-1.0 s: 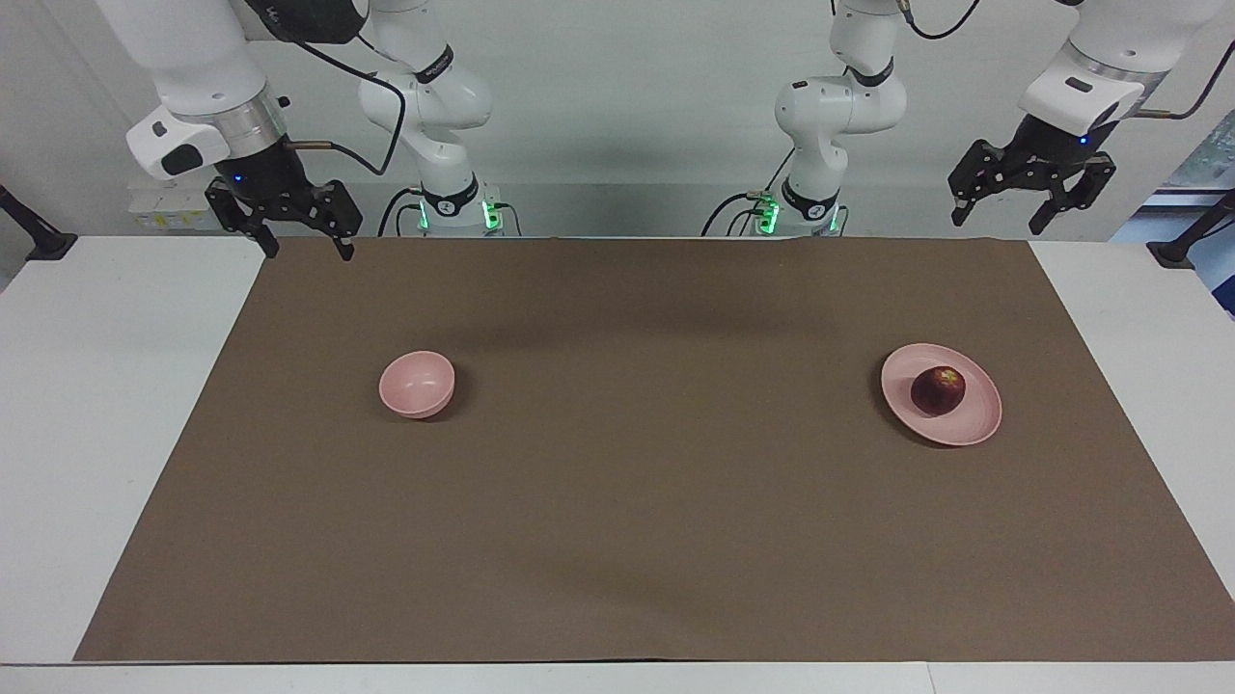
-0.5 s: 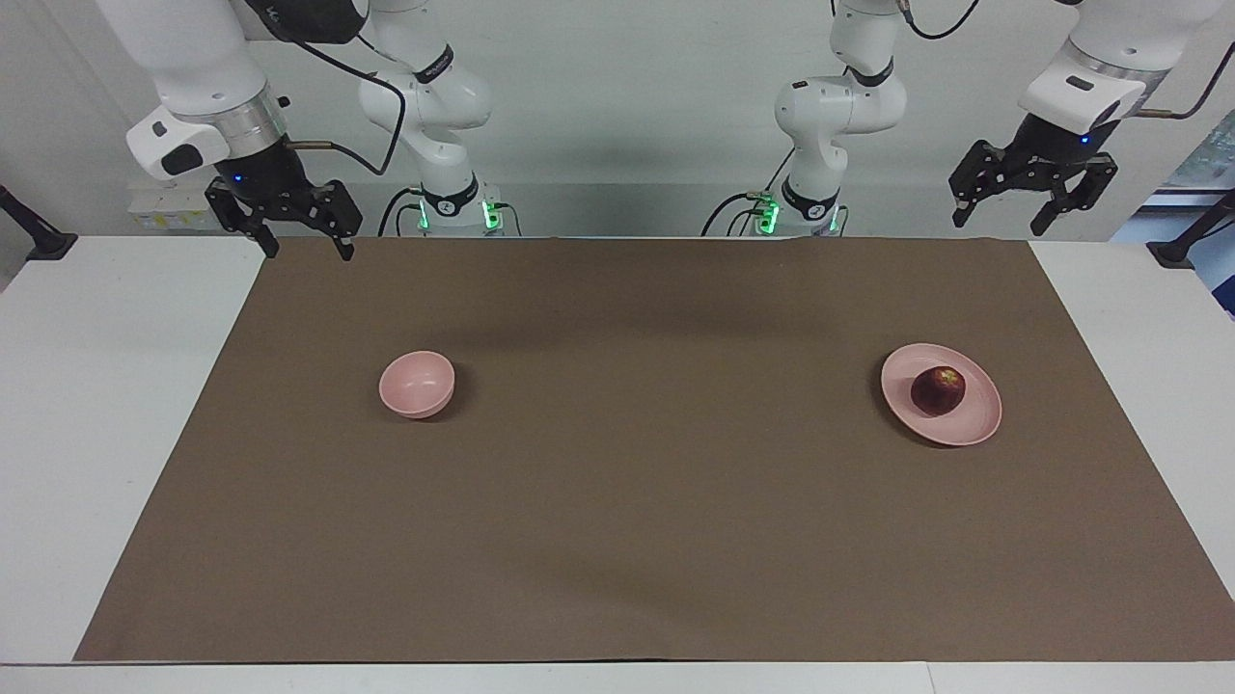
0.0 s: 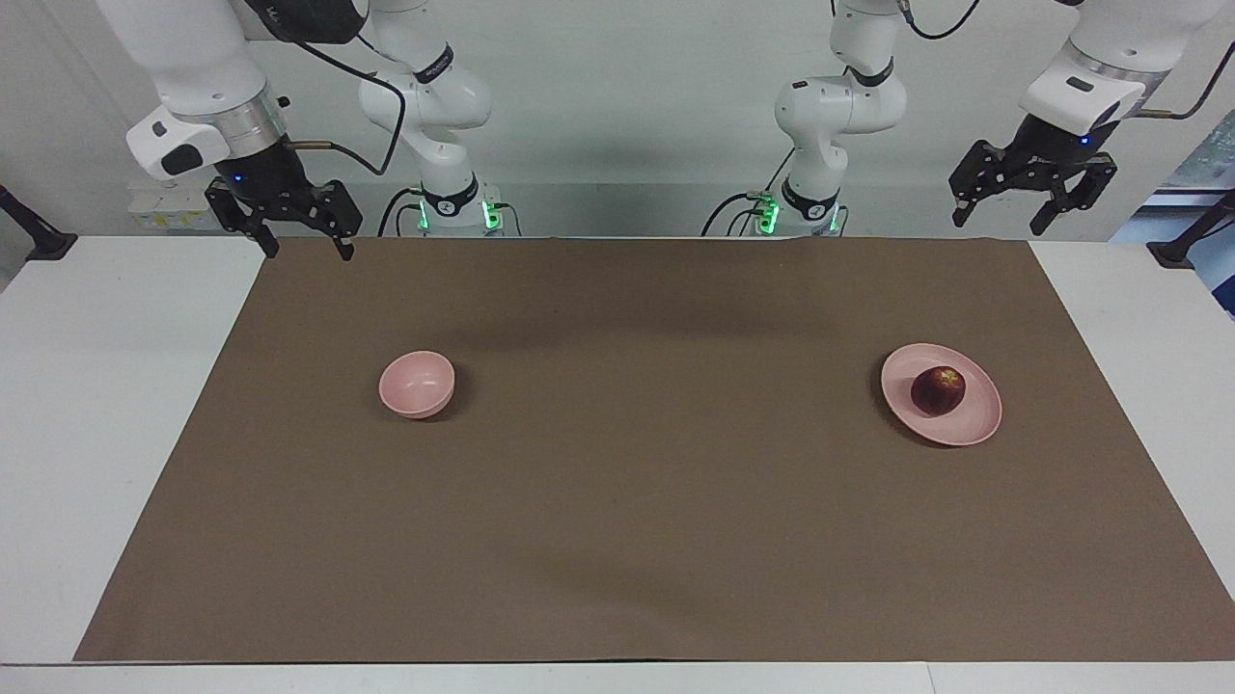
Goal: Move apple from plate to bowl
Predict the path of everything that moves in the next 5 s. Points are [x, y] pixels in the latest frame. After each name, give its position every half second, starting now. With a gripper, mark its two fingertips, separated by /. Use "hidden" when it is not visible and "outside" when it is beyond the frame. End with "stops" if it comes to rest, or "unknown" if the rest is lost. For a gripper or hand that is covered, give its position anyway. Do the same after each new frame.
dark red apple: [938, 389] [938, 389] [938, 389] [938, 389] [938, 389] [938, 389] [938, 389] [938, 389] [938, 388] [938, 381] [889, 370]
robot's left gripper: [962, 221]/[1035, 228] [960, 216]/[1031, 223] [961, 216]/[1032, 223] [960, 216]/[1032, 223] [961, 216]/[1032, 223] [987, 256]/[1057, 259] [954, 348]/[1016, 350] [927, 391]/[981, 394] [926, 393]/[972, 396] [924, 384]/[959, 387] [915, 374]/[948, 380]
robot's right gripper: [276, 252]/[346, 254] [276, 252]/[346, 254] [276, 252]/[346, 254] [276, 252]/[346, 254] [276, 252]/[346, 254] [276, 252]/[346, 254] [276, 252]/[346, 254] [273, 251]/[343, 255] [273, 252]/[343, 255] [310, 278]/[377, 279] [402, 308]/[460, 311]

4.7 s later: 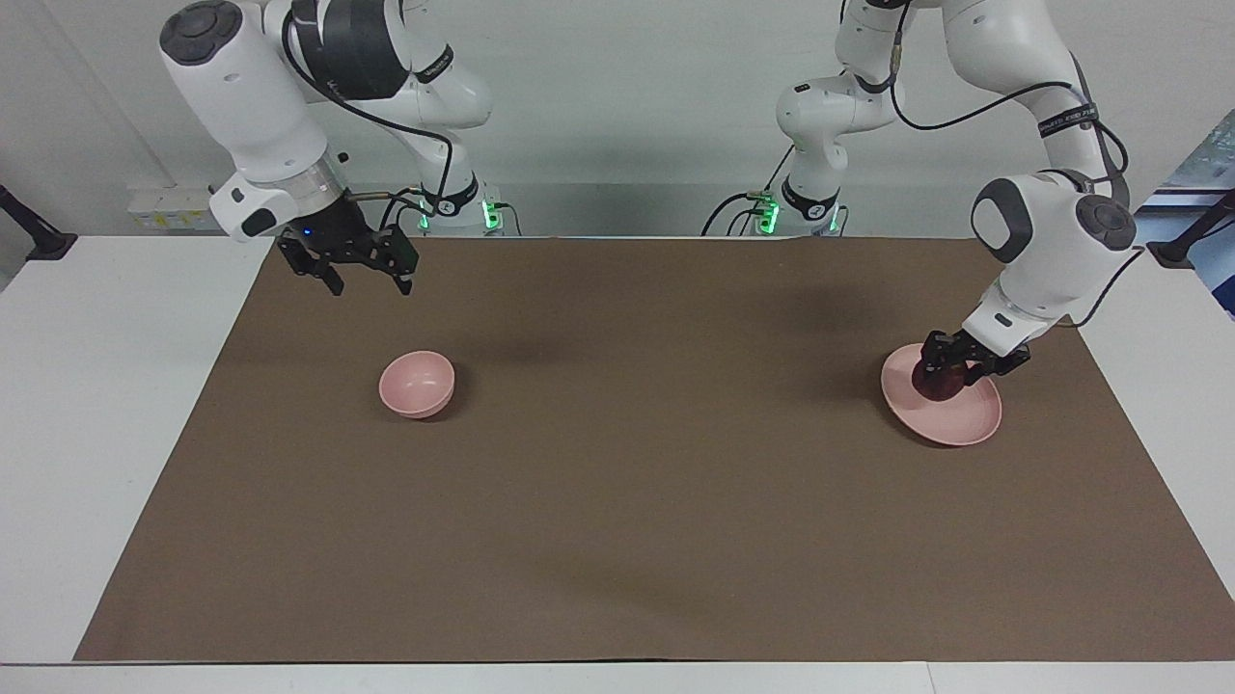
dark red apple: [938, 378] [853, 364] [763, 353] [679, 346] [641, 338] [642, 341] [643, 341] [596, 353] [509, 369] [427, 377] [410, 378]
robot's left gripper: [929, 379]/[965, 383] [884, 367]/[911, 376] [776, 351]/[798, 367] [669, 332]/[694, 349] [640, 327]/[665, 344] [641, 335]/[666, 352] [639, 336]/[664, 352] [669, 333]/[704, 358] [752, 343]/[805, 366] [866, 284]/[936, 299] [915, 225]/[984, 235]
robot's right gripper: [342, 289]/[405, 289] [451, 327]/[503, 334] [540, 351]/[576, 374] [600, 348]/[627, 380] [614, 347]/[639, 382] [622, 334]/[649, 367] [627, 340]/[647, 365] [600, 350]/[621, 375] [489, 370]/[517, 386] [401, 383]/[439, 390] [386, 372]/[425, 374]

